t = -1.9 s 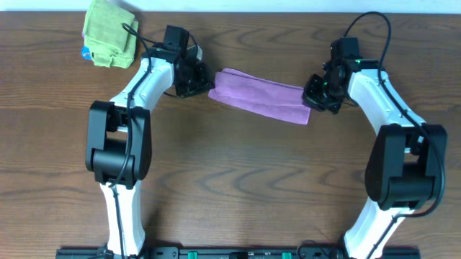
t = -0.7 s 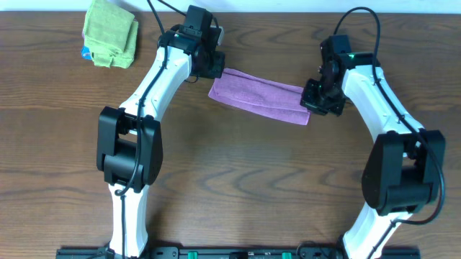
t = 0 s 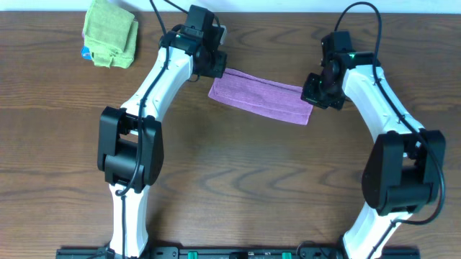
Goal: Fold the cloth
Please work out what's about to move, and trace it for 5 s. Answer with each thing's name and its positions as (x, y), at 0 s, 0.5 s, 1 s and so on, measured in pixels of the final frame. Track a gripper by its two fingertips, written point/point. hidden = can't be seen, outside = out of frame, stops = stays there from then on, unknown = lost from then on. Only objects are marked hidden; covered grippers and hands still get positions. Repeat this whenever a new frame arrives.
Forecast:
purple cloth: (261, 96) (261, 96) (260, 97) (259, 97) (258, 94) (259, 95) (259, 95) (259, 95) (259, 95) (259, 96) (272, 95)
robot's left gripper: (219, 69)/(219, 69) (222, 81)/(223, 81) (223, 90)/(223, 90) (218, 103)/(219, 103) (218, 107)/(219, 107) (217, 106)/(218, 106) (218, 105)/(218, 105) (218, 105)/(218, 105) (218, 105)/(218, 105) (218, 105)/(219, 105) (222, 98)/(223, 98)
robot's right gripper: (311, 101)/(311, 101) (312, 97)/(312, 97) (305, 106)/(305, 106) (300, 105)/(300, 105) (298, 96)/(298, 96) (293, 92)/(310, 95) (319, 84)/(337, 94) (296, 94)/(309, 104) (296, 92)/(307, 103) (293, 100)/(295, 103) (298, 103)/(298, 103)

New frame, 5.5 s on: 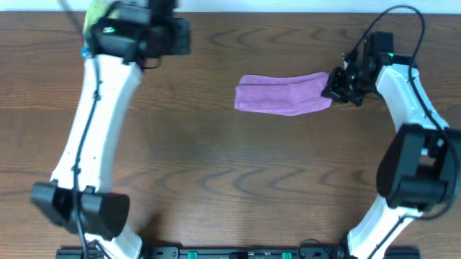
purple cloth: (284, 94) (276, 92) (271, 91) (264, 91) (257, 94) (251, 96) (254, 94) (254, 94) (246, 98) stops
robot's left gripper: (179, 38)/(180, 38) (156, 44)/(157, 44) (156, 44)/(157, 44) (156, 44)/(157, 44) (156, 44)/(157, 44) (150, 38)/(156, 38) (126, 35)/(137, 34) (128, 43)/(138, 41) (140, 47)/(150, 45) (154, 66)/(165, 63) (194, 88)/(215, 81)
robot's right gripper: (323, 93)/(323, 93) (303, 85)/(303, 85) (283, 83)/(283, 83) (267, 86)/(267, 86) (261, 92)/(261, 92) (239, 99)/(256, 94) (223, 101)/(244, 95) (224, 101)/(245, 97) (209, 111)/(230, 105) (221, 81)/(242, 79) (264, 70)/(287, 74)

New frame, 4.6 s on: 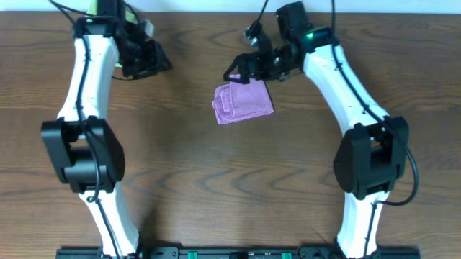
purple cloth: (243, 99) (243, 99) (243, 99) (243, 99) (243, 99) (219, 83) (163, 42) (107, 1) (104, 3) (104, 12) (99, 16)
robot's left gripper: (160, 72)/(174, 68) (198, 92)/(218, 84) (210, 106)/(227, 98) (211, 112)/(229, 104) (218, 111)/(238, 102) (222, 111)/(233, 107) (213, 64)/(213, 64) outside outside (101, 15)/(102, 9) (95, 32)/(100, 2)
robot's right gripper: (227, 76)/(248, 74) (266, 72)/(290, 75) (285, 74)/(285, 74) (273, 93)/(273, 93) (266, 95)/(266, 95) (259, 97)/(259, 97) (273, 97)/(273, 97) (277, 90)/(277, 90) stops

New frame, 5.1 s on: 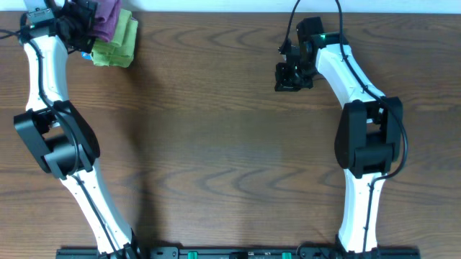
robot's left gripper: (93, 34)/(98, 4) (91, 47)/(95, 16) (91, 57)/(98, 27) (64, 59)/(88, 33) (73, 76)/(113, 61) (83, 138)/(131, 131) (85, 149)/(132, 143) (85, 151)/(132, 145) (68, 133)/(118, 126) (89, 142)/(133, 141) (101, 158)/(141, 158)
robot's right gripper: (277, 88)/(277, 88) (277, 88)/(277, 88) (276, 88)/(278, 88) (269, 91)/(297, 95) (301, 76)/(340, 74) (346, 139)/(399, 128) (361, 176)/(418, 166) stops

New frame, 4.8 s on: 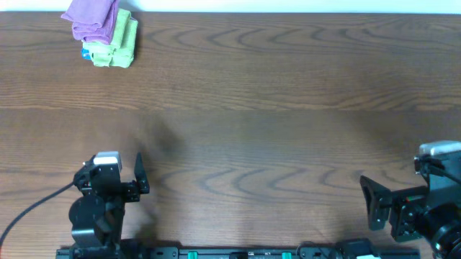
robot's left gripper: (99, 155)/(140, 155) (104, 160)/(143, 160) (109, 163)/(147, 162) stops
robot's right gripper: (361, 178)/(417, 168) (361, 178)/(417, 168) (361, 178)/(417, 168) (361, 178)/(417, 168) (361, 178)/(417, 168) (361, 178)/(417, 168) (363, 168)/(419, 161) (330, 169)/(374, 163) (319, 180)/(358, 175) (314, 185)/(351, 180) (313, 185)/(350, 180)

